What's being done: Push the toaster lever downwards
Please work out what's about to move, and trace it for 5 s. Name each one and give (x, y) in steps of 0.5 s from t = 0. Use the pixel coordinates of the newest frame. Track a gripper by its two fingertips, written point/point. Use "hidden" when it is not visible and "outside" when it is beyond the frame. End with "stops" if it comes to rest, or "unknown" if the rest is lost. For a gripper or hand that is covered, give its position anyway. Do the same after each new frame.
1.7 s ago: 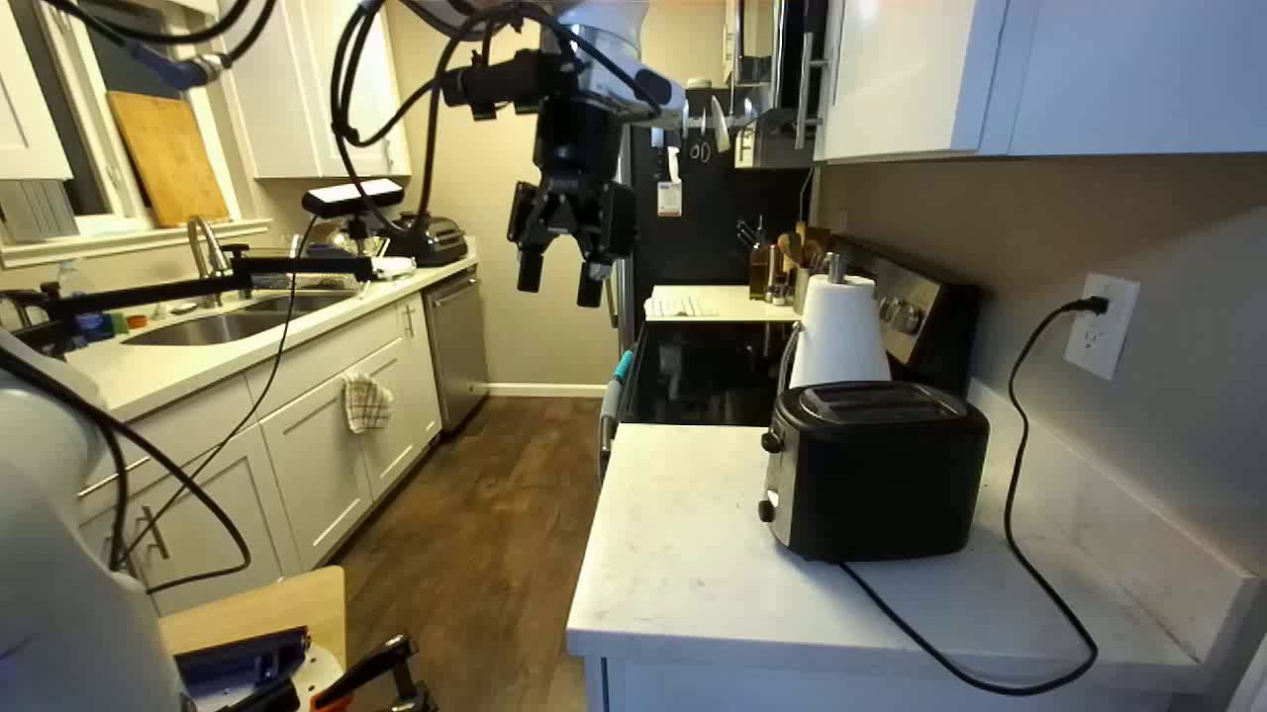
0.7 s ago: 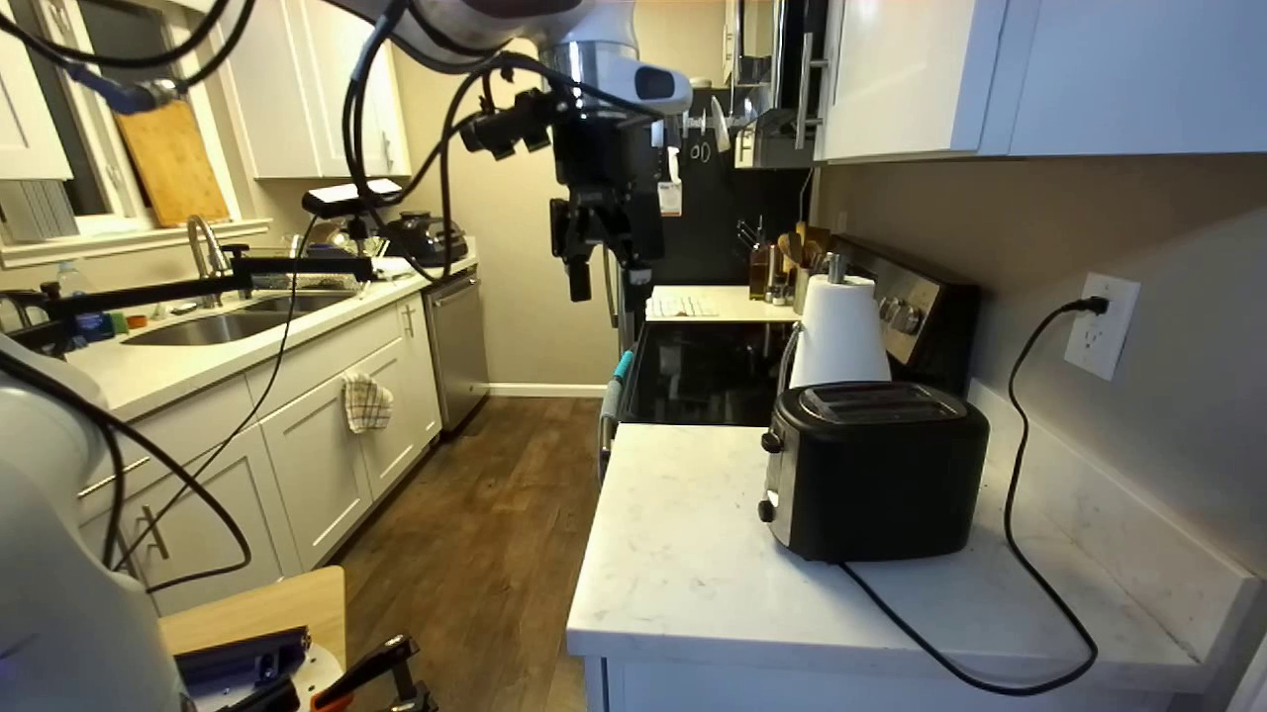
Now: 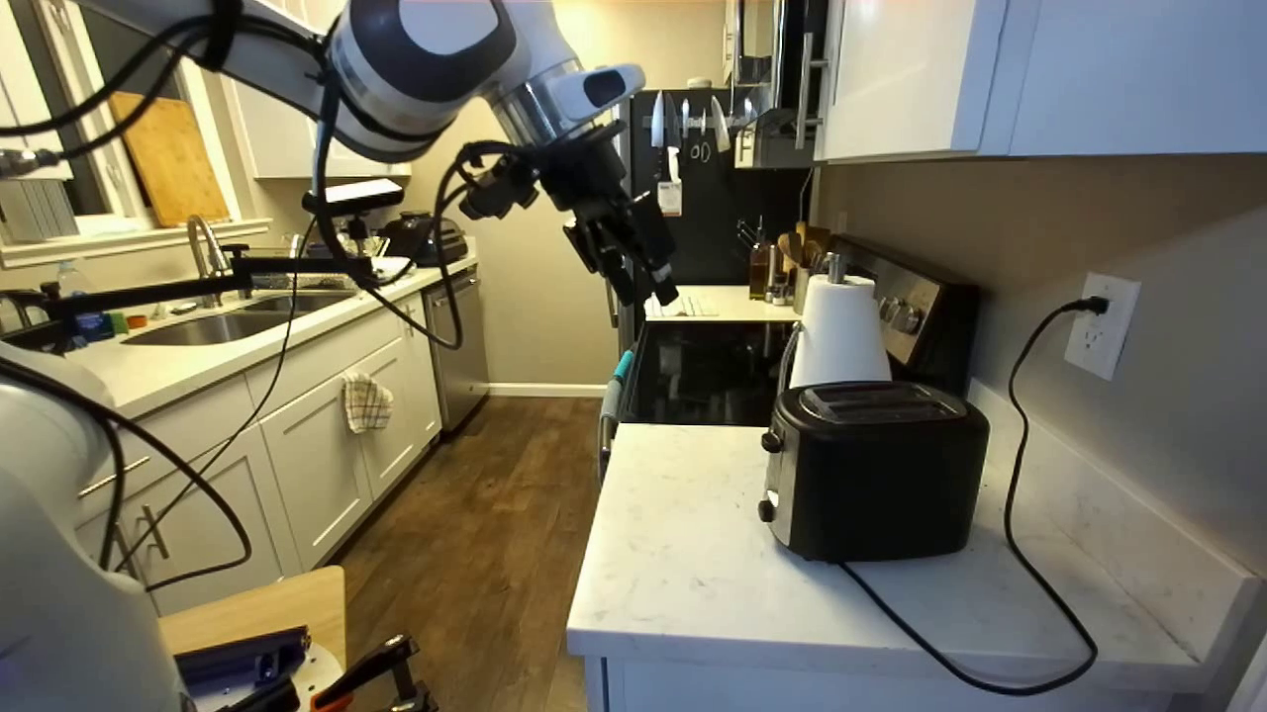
gripper: (670, 301)/(635, 302) (684, 300)/(671, 303) (714, 302)/(714, 302) (746, 309)/(746, 309) (758, 307)/(757, 307) stops

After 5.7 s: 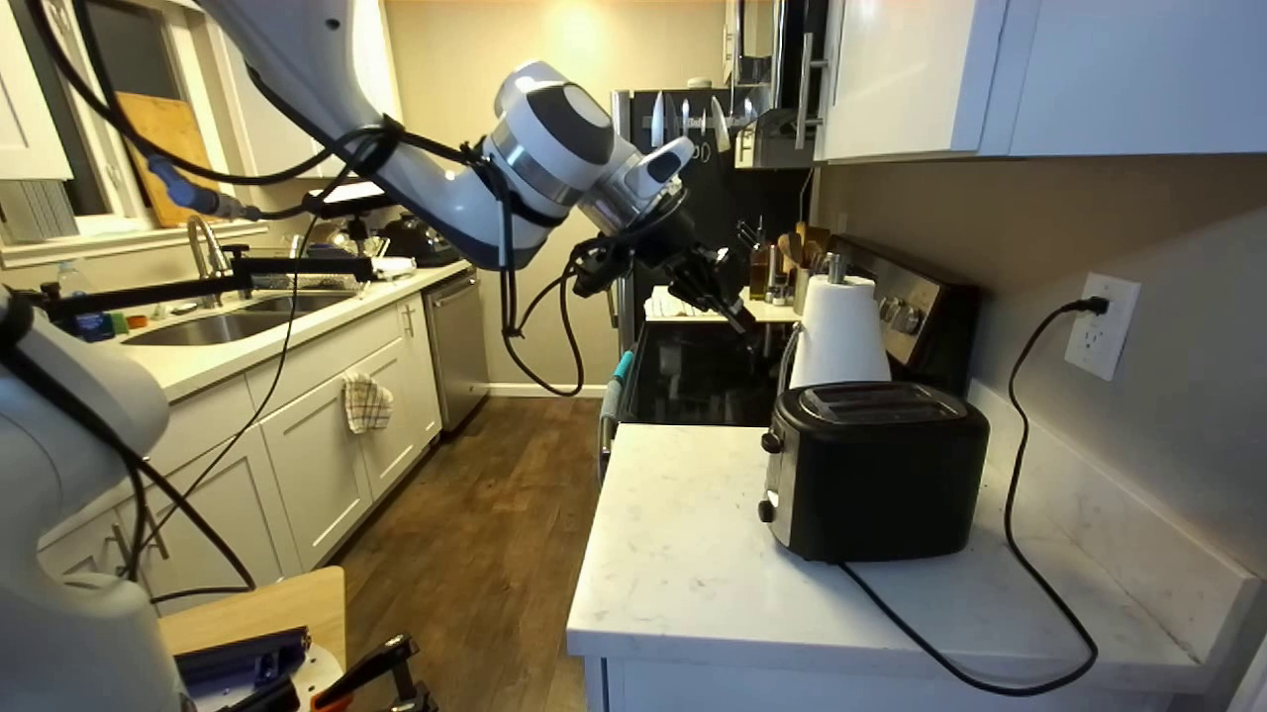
black toaster lever: (772, 441) (772, 441) (772, 441) (772, 441) (772, 441) (772, 443) (770, 455) (769, 466) (769, 476) (772, 482) (774, 486)
gripper: (749, 326)/(749, 326) (731, 369)/(731, 369) (739, 386)/(739, 386) (773, 422)/(773, 422) (786, 420)/(785, 420) (777, 427)/(776, 427) (769, 439)/(768, 439) (766, 454)/(766, 454) (764, 478)/(764, 478) stops

